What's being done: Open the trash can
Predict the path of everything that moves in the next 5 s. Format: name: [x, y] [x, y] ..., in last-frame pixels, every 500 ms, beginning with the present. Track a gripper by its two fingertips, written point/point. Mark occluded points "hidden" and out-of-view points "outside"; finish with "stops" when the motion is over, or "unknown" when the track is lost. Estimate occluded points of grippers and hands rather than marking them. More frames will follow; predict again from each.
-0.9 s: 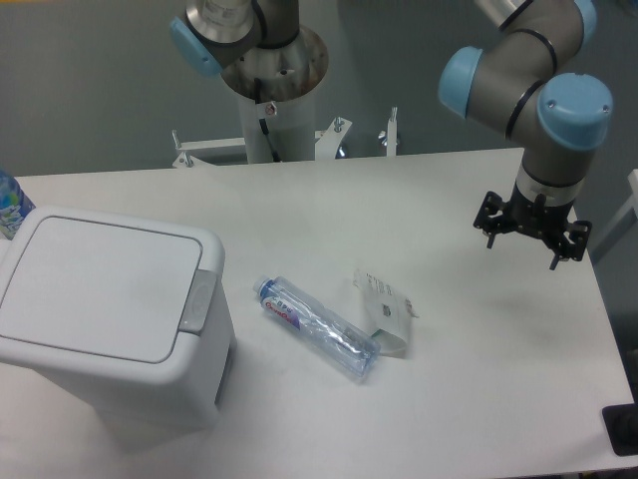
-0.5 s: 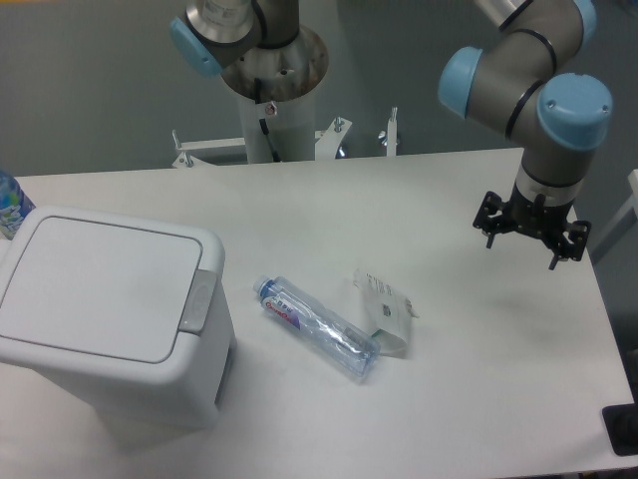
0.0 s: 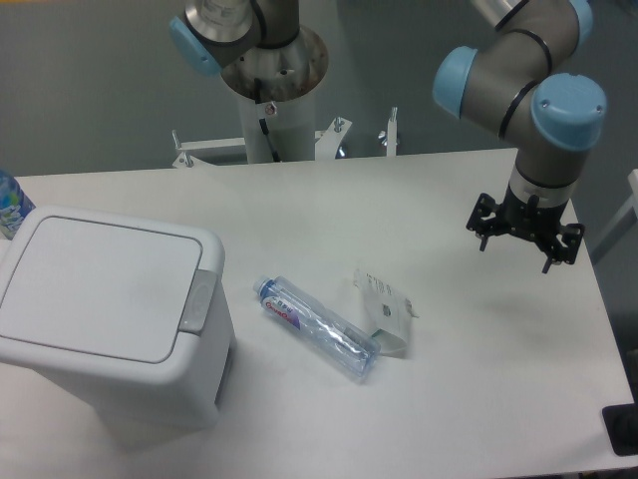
gripper: [544, 266]/[486, 246] [535, 266]/[478, 247] [528, 269]/[468, 257] [501, 291]/[435, 283] [463, 323]/[392, 318] [410, 335]/[338, 330] [331, 318]/[254, 306] [276, 316]/[200, 301] [278, 321]/[202, 306] [282, 324]/[207, 310] [281, 323]/[207, 310]

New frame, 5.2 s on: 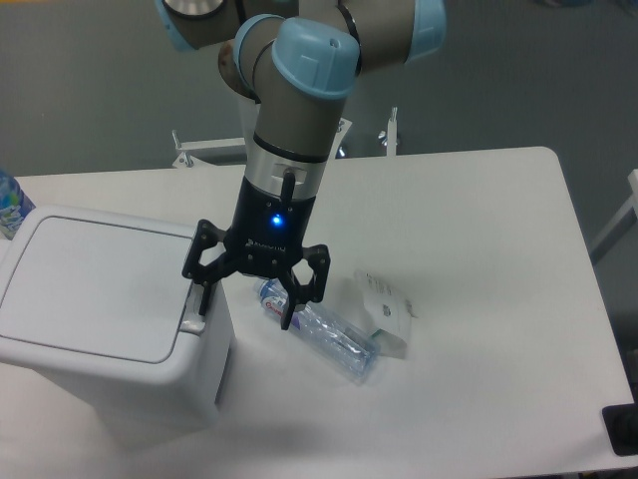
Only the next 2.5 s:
white trash can lid: [100, 288] [39, 249] [16, 237] stops
gripper: [281, 323]/[207, 310] [282, 325]/[207, 312] [284, 325]/[207, 311] [388, 317]/[315, 312] [462, 330]/[394, 324] [515, 300]/[449, 299]

